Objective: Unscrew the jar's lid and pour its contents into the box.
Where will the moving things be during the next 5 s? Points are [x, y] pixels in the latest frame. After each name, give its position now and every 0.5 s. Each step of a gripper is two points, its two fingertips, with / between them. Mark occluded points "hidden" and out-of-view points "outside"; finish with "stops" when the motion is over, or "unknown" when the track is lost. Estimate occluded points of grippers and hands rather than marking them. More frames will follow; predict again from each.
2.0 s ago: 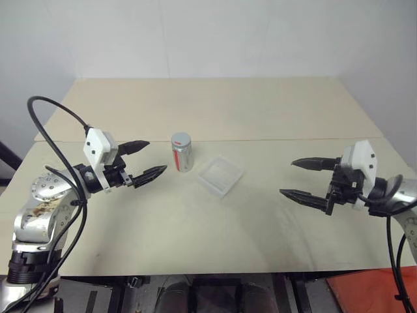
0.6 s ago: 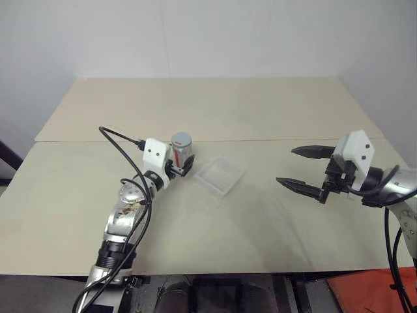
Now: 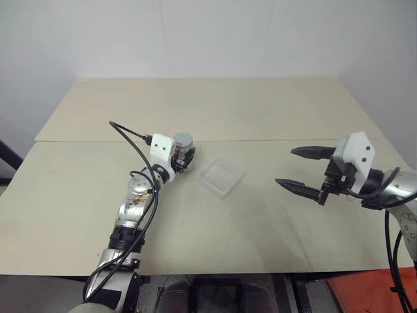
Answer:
silver jar with red stripe: [184, 155] [180, 149] [186, 153] [195, 159] [201, 164] [199, 160] [197, 155] [190, 155] [184, 160] [196, 155] [195, 153]
grey lid with red mark: [182, 140] [177, 133] [182, 136] [193, 141] [199, 148] [197, 144] [195, 140] [188, 140] [180, 145] [194, 139] [192, 138]
left gripper: [175, 140]/[195, 147] [177, 134]/[191, 145] [188, 138]/[196, 153] [200, 142]/[204, 162] [207, 148]/[207, 171] [203, 144]/[205, 166] [199, 140]/[204, 160] [192, 141]/[197, 161] [185, 145]/[195, 164] [198, 140]/[205, 159] [196, 138]/[203, 158]
right gripper: [290, 151]/[275, 180] [263, 127]/[249, 159] [218, 125]/[207, 155] [198, 131]/[190, 155] [191, 136]/[187, 161] [191, 128]/[181, 155] [190, 120]/[176, 149] [192, 124]/[178, 151] [224, 118]/[208, 142] [186, 122]/[172, 151] [191, 120]/[177, 147]

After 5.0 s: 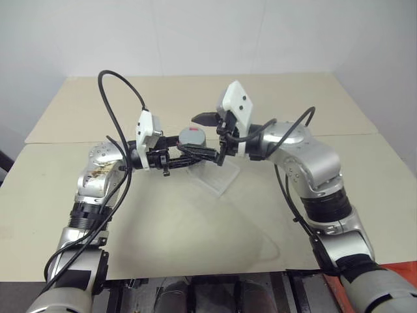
silver jar with red stripe: [195, 153] [189, 156] [190, 156] [192, 156] [193, 156] [193, 156] [191, 158] [185, 163] [180, 140] [188, 133] [202, 133]
grey lid with red mark: [192, 138] [186, 140] [187, 140] [189, 140] [190, 140] [190, 140] [193, 133] [223, 116] [273, 160] [278, 175] [278, 175]
left gripper: [196, 138]/[203, 158] [191, 141]/[200, 159] [192, 142]/[201, 159] [194, 142]/[203, 160] [195, 142]/[203, 160] [194, 142]/[203, 160] [192, 144]/[201, 163] [188, 150]/[197, 168] [179, 128]/[192, 143] [183, 125]/[200, 140] [204, 132]/[213, 143]
right gripper: [191, 120]/[177, 147] [215, 116]/[200, 142] [208, 124]/[197, 155] [195, 124]/[181, 152] [188, 126]/[175, 152] [186, 127]/[174, 151] [188, 122]/[179, 142] [218, 104]/[207, 122] [273, 150]/[259, 160] [282, 158]/[263, 170] [277, 152]/[260, 168]

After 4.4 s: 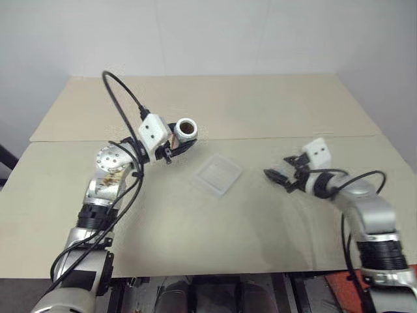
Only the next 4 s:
silver jar with red stripe: [186, 133] [199, 133] [213, 134] [211, 122] [186, 134] [174, 152] stops
left gripper: [179, 124]/[197, 140] [200, 131]/[210, 143] [221, 137]/[223, 146] [225, 123]/[220, 133] [179, 126]/[196, 137] [164, 140]/[184, 146] [160, 154]/[185, 165] [139, 152]/[154, 183] [139, 153]/[147, 187]
right gripper: [283, 159]/[263, 171] [278, 153]/[260, 169] [273, 147]/[257, 166] [269, 144]/[255, 165] [266, 142]/[252, 164] [265, 144]/[251, 165] [264, 147]/[251, 168] [274, 156]/[263, 179] [282, 157]/[272, 183]

